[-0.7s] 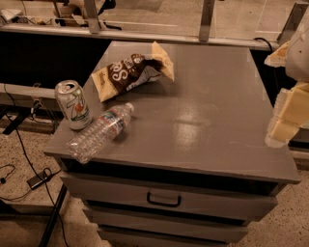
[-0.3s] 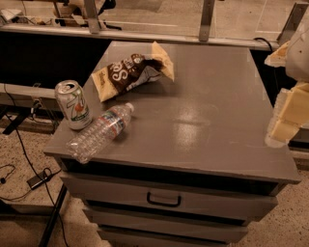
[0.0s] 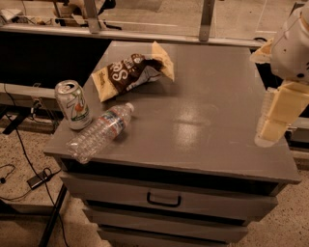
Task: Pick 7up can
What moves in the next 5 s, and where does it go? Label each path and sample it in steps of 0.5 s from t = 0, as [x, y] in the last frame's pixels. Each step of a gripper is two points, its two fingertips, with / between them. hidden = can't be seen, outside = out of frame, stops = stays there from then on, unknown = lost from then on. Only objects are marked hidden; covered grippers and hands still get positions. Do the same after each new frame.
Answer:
robot gripper: [264, 144]/[251, 59] [184, 147]/[179, 60] [147, 150]/[144, 62] [134, 139]/[130, 56] [122, 103]/[121, 36] [113, 101]/[113, 39] [104, 98]/[105, 43] [95, 101]/[99, 48] [86, 105]/[93, 53] [77, 108]/[86, 56] [70, 109]/[75, 63]

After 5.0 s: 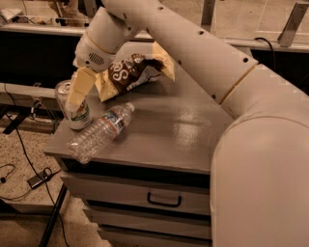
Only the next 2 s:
7up can: [73, 105] [73, 105] [73, 105] [72, 102] [70, 95]
robot gripper: [70, 109]/[75, 63] [68, 111]/[69, 66] [64, 111]/[64, 75] [60, 108]/[60, 79] [58, 100]/[57, 71]

